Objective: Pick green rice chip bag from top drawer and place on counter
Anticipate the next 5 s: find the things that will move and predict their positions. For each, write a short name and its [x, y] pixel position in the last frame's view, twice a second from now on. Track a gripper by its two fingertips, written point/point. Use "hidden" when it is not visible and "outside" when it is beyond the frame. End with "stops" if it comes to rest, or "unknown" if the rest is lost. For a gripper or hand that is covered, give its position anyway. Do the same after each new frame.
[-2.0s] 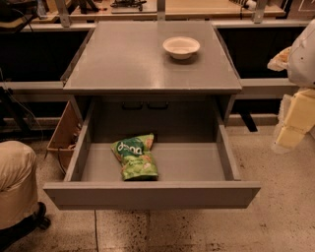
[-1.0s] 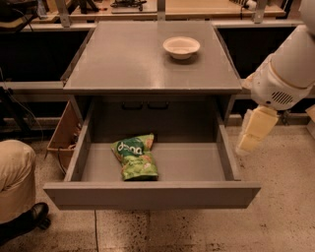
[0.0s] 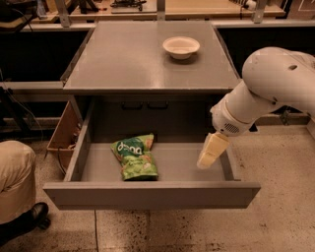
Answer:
robot gripper with yellow fingers: [202, 166]/[201, 159] [190, 165]/[190, 158] [179, 164]/[178, 156] [169, 162]/[169, 154] [163, 160]/[163, 152] [157, 157]/[157, 149] [149, 157]/[150, 150] [138, 158]/[140, 150] [127, 161]/[129, 153] [123, 163]/[125, 155] [118, 165]/[121, 157]

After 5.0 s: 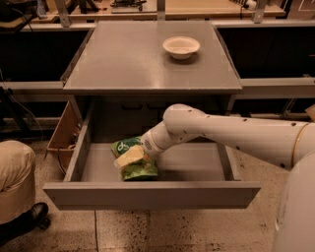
green rice chip bag: [135, 157] [137, 156] [142, 152] [150, 148] [158, 143] [169, 139] [180, 133] [188, 129] [192, 126] [192, 105] [191, 83]
robot gripper with yellow fingers: [118, 165]/[121, 157] [124, 164]/[125, 158] [133, 158]/[134, 154] [144, 150]/[144, 147] [155, 143]/[155, 140] [168, 138]/[167, 135] [179, 132]/[178, 129] [186, 127]/[186, 124] [190, 125]/[190, 122] [189, 102]/[188, 99] [187, 79]/[186, 77]

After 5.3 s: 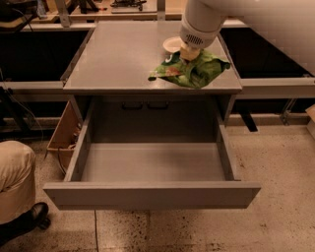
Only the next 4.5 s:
green rice chip bag: [190, 69] [175, 53] [158, 51] [142, 55] [132, 59] [130, 62] [129, 63] [131, 67] stops
robot gripper with yellow fingers: [186, 64]/[185, 62] [172, 50]/[171, 48] [155, 47]/[155, 45] [141, 51]/[141, 49] [131, 56]/[131, 54] [129, 59]/[129, 57] [129, 61]/[129, 58] [133, 68]/[132, 61] [146, 66]/[144, 59] [170, 65]/[167, 58]

